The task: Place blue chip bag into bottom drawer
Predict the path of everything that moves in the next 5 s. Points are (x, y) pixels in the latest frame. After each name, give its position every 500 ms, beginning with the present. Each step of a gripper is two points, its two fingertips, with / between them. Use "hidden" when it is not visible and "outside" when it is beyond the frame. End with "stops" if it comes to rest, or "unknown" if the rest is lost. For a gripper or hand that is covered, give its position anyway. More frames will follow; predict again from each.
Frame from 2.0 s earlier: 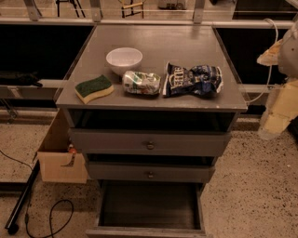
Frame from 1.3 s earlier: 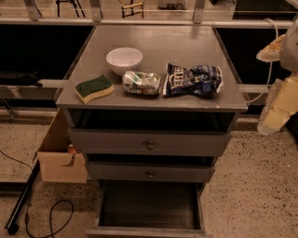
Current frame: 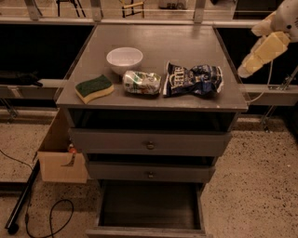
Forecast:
robot gripper: (242, 73)/(253, 30) (240, 73)/(253, 32) (236, 75)/(252, 38) (230, 74)/(247, 43) (221, 76)/(237, 48) (214, 81)/(230, 54) (210, 86)/(226, 59) (205, 89)/(221, 63) (203, 88)/(214, 67) (203, 86)/(209, 72) (203, 83)/(206, 76)

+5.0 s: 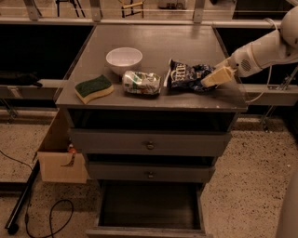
blue chip bag: (192, 77) (192, 77) (196, 79) (203, 85) (213, 94) (224, 103) (229, 106) (235, 125) (227, 139) (217, 146) (213, 150)
robot gripper: (203, 83)/(206, 76) (203, 83)/(206, 76) (207, 83)/(210, 75) (215, 87)/(218, 78) (227, 97)/(231, 87) (240, 107)/(244, 96) (246, 110)/(250, 99) (251, 131)/(255, 119) (242, 142)/(245, 132) (230, 146)/(233, 138) (225, 149)/(227, 140)

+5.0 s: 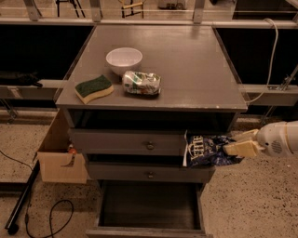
blue chip bag: (213, 150) (216, 155) (216, 171) (214, 176) (209, 193) (201, 196) (200, 196) (196, 198) (191, 200) (188, 202) (188, 202)
robot gripper: (225, 149)/(227, 140) (229, 156)/(232, 147) (230, 173)/(232, 165) (228, 179)/(231, 171) (223, 197)/(226, 189) (214, 200)/(217, 192) (214, 200)/(217, 192) (210, 203)/(213, 196) (206, 206)/(209, 199) (203, 207)/(206, 200) (202, 208)/(205, 201)

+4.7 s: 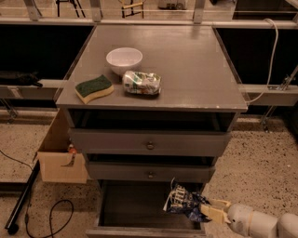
blue chip bag: (187, 202) (188, 202) (189, 202) (181, 203) (176, 205) (172, 206) (169, 205) (168, 204) (166, 206) (164, 208) (162, 210)
robot gripper: (202, 208)/(205, 201) (202, 208)/(206, 201) (203, 208)/(207, 201) (193, 207)/(197, 201) (188, 208)/(191, 202) (183, 208)/(187, 202) (179, 205)/(183, 200) (177, 204)/(180, 199) (175, 205)/(178, 201) (173, 207)/(177, 203) (171, 209)/(174, 205)

